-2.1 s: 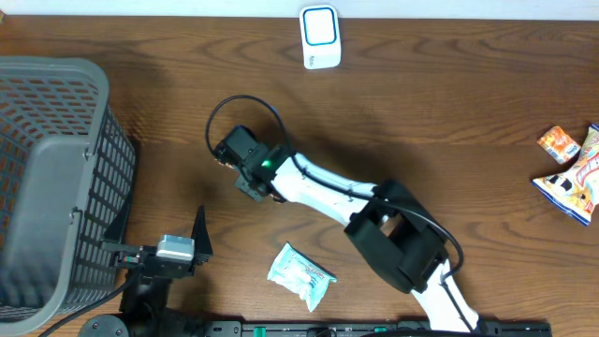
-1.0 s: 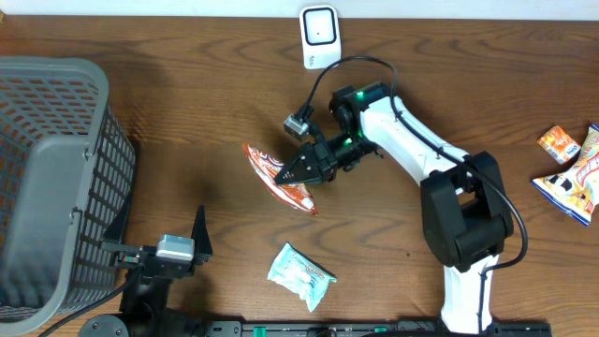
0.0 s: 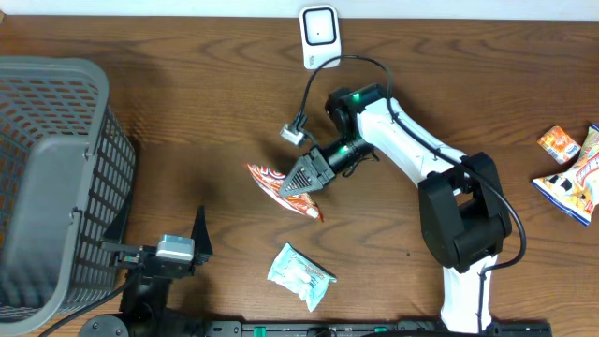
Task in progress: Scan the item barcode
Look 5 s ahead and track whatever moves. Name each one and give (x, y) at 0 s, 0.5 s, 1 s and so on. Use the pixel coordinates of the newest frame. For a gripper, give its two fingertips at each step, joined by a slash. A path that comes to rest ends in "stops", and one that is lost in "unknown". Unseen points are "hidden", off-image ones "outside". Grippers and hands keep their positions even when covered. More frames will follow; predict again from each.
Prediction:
red candy bar: (285, 193) (316, 147) (332, 94) (325, 54) (334, 57) (398, 87) (505, 112) hidden (529, 135) stops
robot's right gripper: (282, 193)/(282, 193) (316, 142)/(316, 142) (332, 83)/(332, 83) (320, 50)/(320, 50) (326, 56)/(326, 56) (410, 85)/(410, 85) (530, 119)/(530, 119) (563, 134)/(563, 134) (538, 112)/(572, 128) (474, 69)/(530, 93) (389, 140)/(389, 140)

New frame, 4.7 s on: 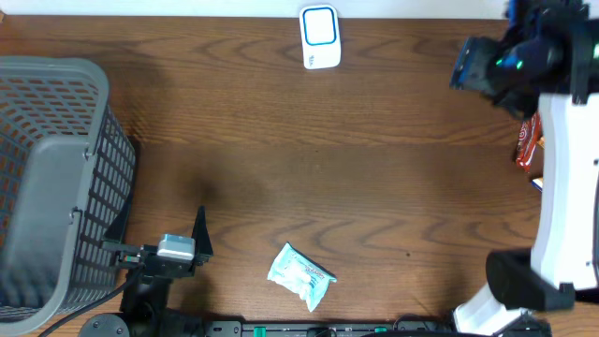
light teal packet: (300, 276) (300, 276) (300, 276) (299, 274) (312, 213) (313, 213) (315, 212) (317, 209) (316, 208) (314, 208) (309, 211)
robot's right gripper: (454, 80)/(486, 90) (334, 192)/(334, 192) (293, 278)/(293, 278) (305, 292)/(305, 292) (329, 218)/(329, 218) (314, 194)/(314, 194) (312, 209)/(312, 209) (322, 175)/(322, 175) (334, 206)/(334, 206) (326, 193)/(326, 193) (323, 206)/(323, 206)

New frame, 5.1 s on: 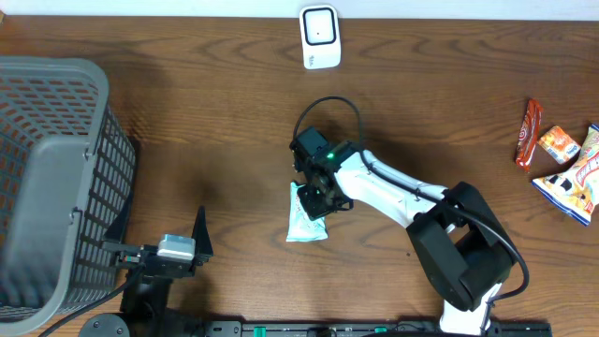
light teal packet: (307, 213) (306, 215) (306, 216) (319, 213) (325, 211) (325, 209) (344, 203) (357, 202) stops
robot's right gripper: (317, 210)/(317, 210) (301, 187)/(301, 187) (298, 213)/(298, 213) (325, 186)/(325, 186) (282, 229)/(323, 211) (301, 242)/(329, 223) (352, 225)/(352, 225) (344, 197)/(372, 194) (345, 192)/(372, 219) (344, 190)/(369, 211) (350, 194)/(357, 199)

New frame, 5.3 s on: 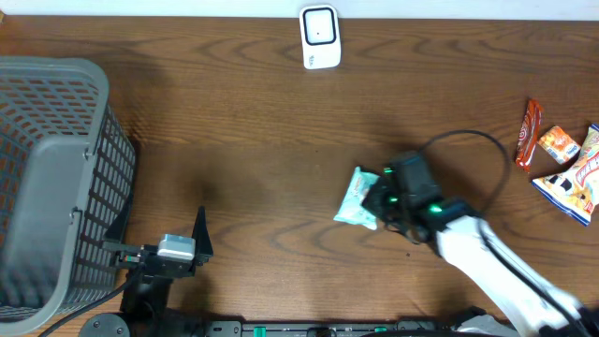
light teal packet: (361, 199) (355, 206) (351, 206) (347, 202) (356, 195) (353, 197) (350, 159) (347, 119) (342, 40) (325, 15) (339, 34)
robot's right gripper: (369, 200)/(369, 200) (363, 207)/(363, 207) (361, 210)/(361, 210) (350, 207)/(350, 207) (359, 202)/(359, 202) (356, 205)/(356, 205) (344, 182)/(344, 182) (350, 122)/(350, 122) (350, 32)/(350, 32) (330, 9)/(330, 9) (340, 27)/(340, 27)

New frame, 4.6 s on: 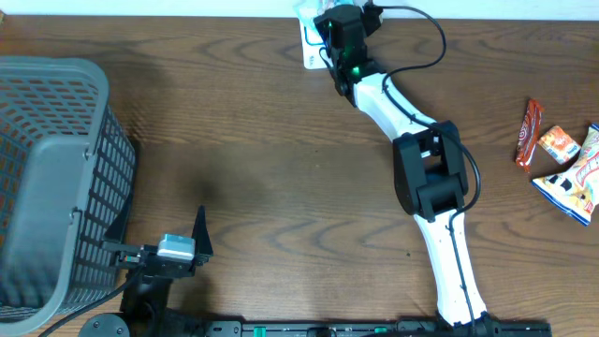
light teal packet: (319, 13) (346, 42) (456, 62) (525, 99) (566, 121) (566, 119) (566, 118) (566, 118) hidden (566, 118) (566, 118)
robot's left gripper: (135, 192)/(199, 206) (136, 192)/(200, 206) (137, 193)/(200, 207) (139, 194)/(201, 210) (140, 195)/(202, 211) (136, 191)/(199, 206) (153, 149)/(216, 163) (141, 165)/(203, 167) (143, 175)/(201, 172) (171, 224)/(220, 233) (164, 251)/(212, 262)
robot's right gripper: (329, 11)/(329, 11) (364, 40)/(364, 40) (549, 83)/(549, 83) outside (581, 73)/outside outside/(556, 2) (440, 7)/(498, 12) (438, 32)/(495, 40) (464, 73)/(528, 78) (487, 133)/(556, 131) (463, 151)/(523, 148)

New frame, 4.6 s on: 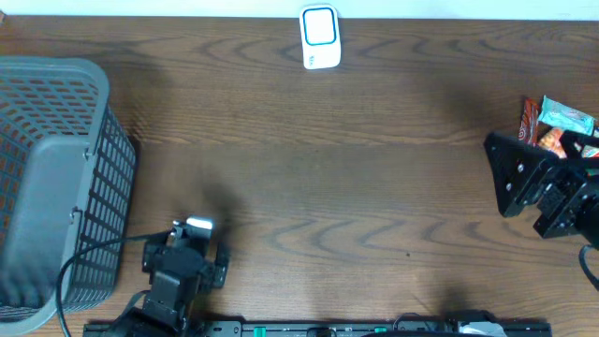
robot's left gripper: (168, 238)/(216, 248) (164, 251)/(212, 262) (164, 251)/(212, 262) (164, 251)/(212, 263) (164, 251)/(212, 263) (164, 251)/(212, 263) (164, 251)/(212, 263) (164, 251)/(212, 263) (166, 229)/(216, 236) (164, 190)/(215, 191) (162, 191)/(213, 192)
robot's right gripper: (485, 139)/(553, 137) (460, 156)/(520, 154) (462, 162)/(523, 160) (482, 203)/(563, 176) (452, 197)/(523, 178) (432, 186)/(490, 174) (419, 196)/(470, 186) stops

